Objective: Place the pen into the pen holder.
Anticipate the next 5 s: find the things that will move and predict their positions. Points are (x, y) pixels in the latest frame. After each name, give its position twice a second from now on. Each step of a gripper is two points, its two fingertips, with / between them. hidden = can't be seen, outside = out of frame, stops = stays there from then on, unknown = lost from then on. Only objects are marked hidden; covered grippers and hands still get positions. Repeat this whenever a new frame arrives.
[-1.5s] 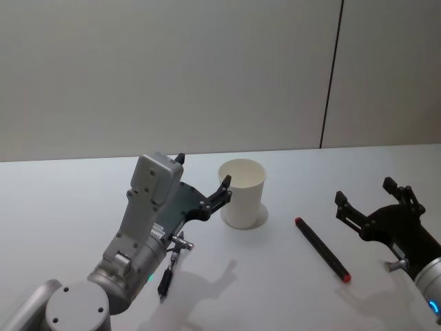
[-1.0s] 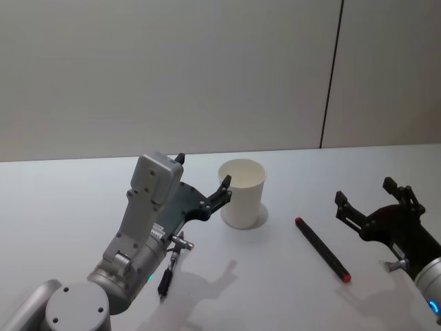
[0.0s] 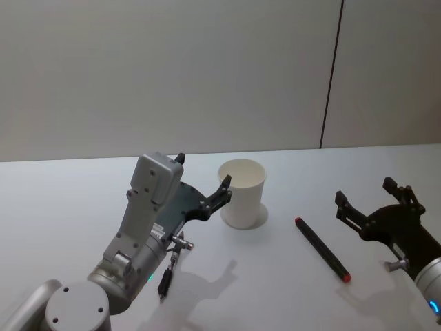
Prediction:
black marker with red ends: (322, 250) (322, 250) (322, 250) (322, 250) (322, 250) (322, 250) (322, 250) (322, 250) (323, 249) (324, 244) (326, 231)
robot's right gripper: (338, 197)/(384, 182) (344, 195)/(389, 180) (341, 192)/(384, 178) (332, 188)/(372, 179) (310, 192)/(348, 185) (290, 205)/(328, 198) (285, 221)/(322, 214) (292, 228)/(318, 223) (307, 232)/(316, 230) (309, 231)/(316, 229) (310, 213)/(317, 211)

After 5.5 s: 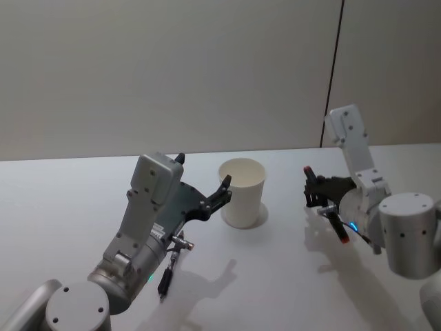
black marker with red ends: (327, 205) (327, 177) (318, 148) (298, 130) (272, 129) (249, 128) (242, 128) (235, 129) (234, 150) (233, 171) (233, 180)
robot's right gripper: (310, 185)/(318, 182) (310, 156)/(317, 152) (302, 126)/(309, 122) (276, 107)/(284, 102) (243, 109)/(250, 104) (229, 114)/(235, 108) (223, 114)/(229, 108) (216, 114)/(223, 109) (205, 119)/(226, 102) (198, 124)/(233, 96) (210, 121)/(247, 94)

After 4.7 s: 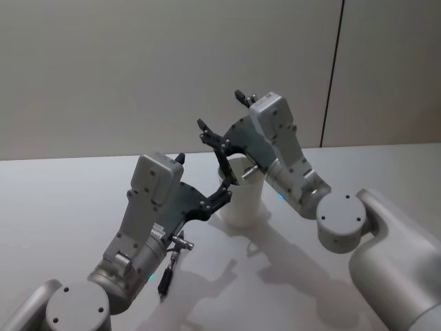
robot's left gripper: (181, 159)/(225, 181) (181, 159)/(225, 181) (181, 159)/(225, 181) (181, 159)/(225, 181) (181, 159)/(225, 181) (180, 161)/(224, 183) (173, 177)/(215, 197) (162, 193)/(202, 211) (153, 210)/(192, 226) (145, 227)/(183, 241) (140, 244)/(178, 258)
robot's right gripper: (200, 124)/(236, 96) (223, 121)/(262, 94) (263, 127)/(306, 104) (298, 147)/(344, 129) (314, 165)/(362, 150) (320, 173)/(368, 159) (322, 175)/(370, 162) stops

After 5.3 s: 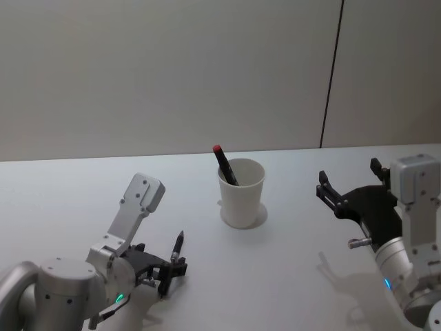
black and silver ballpoint pen: (172, 265) (172, 265) (172, 265) (172, 265) (171, 263) (169, 249) (167, 219) (171, 187) (178, 159) (204, 151) (232, 155)
robot's left gripper: (141, 251)/(179, 266) (151, 261)/(179, 272) (157, 267)/(177, 274) (159, 269)/(175, 274) (162, 267)/(172, 271) (161, 252)/(167, 255) (158, 225)/(164, 227) (156, 192)/(163, 194) (167, 171)/(174, 173) (190, 162)/(197, 166) (218, 166)/(223, 171)

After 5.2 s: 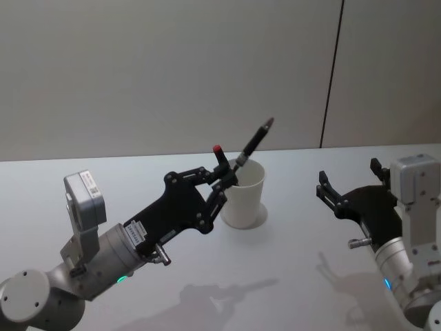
black and silver ballpoint pen: (243, 159) (253, 167) (259, 172) stops
robot's left gripper: (228, 170)/(233, 176) (241, 178)/(245, 185) (244, 181)/(248, 188) stops
robot's right gripper: (322, 176)/(371, 163) (322, 176)/(371, 163) (320, 177)/(368, 164) (302, 183)/(348, 165) (280, 189)/(323, 165) (266, 199)/(305, 167) (271, 213)/(308, 176) (276, 203)/(311, 168) (273, 184)/(307, 153) (257, 176)/(289, 148) (241, 173)/(266, 152)

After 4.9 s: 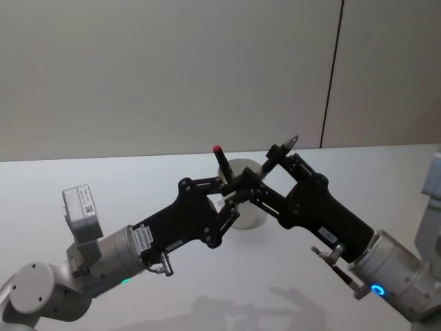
black and silver ballpoint pen: (260, 174) (261, 175) (262, 176) (265, 177) (266, 177) (266, 177) (273, 173) (285, 163) (300, 148) (295, 138) (285, 134)
robot's left gripper: (245, 182)/(249, 190) (245, 182)/(249, 190) (245, 183)/(249, 190) (245, 182)/(249, 190) (245, 177)/(253, 193) (240, 166)/(261, 205) (236, 161)/(263, 211) stops
robot's right gripper: (243, 174)/(269, 151) (243, 167)/(255, 156) (252, 166)/(257, 162) (255, 166)/(260, 162) (256, 166)/(261, 162) (256, 165)/(261, 161) (261, 163)/(266, 159) (282, 151)/(288, 148) (297, 136)/(304, 133) (289, 126)/(296, 123) (262, 127)/(268, 124)

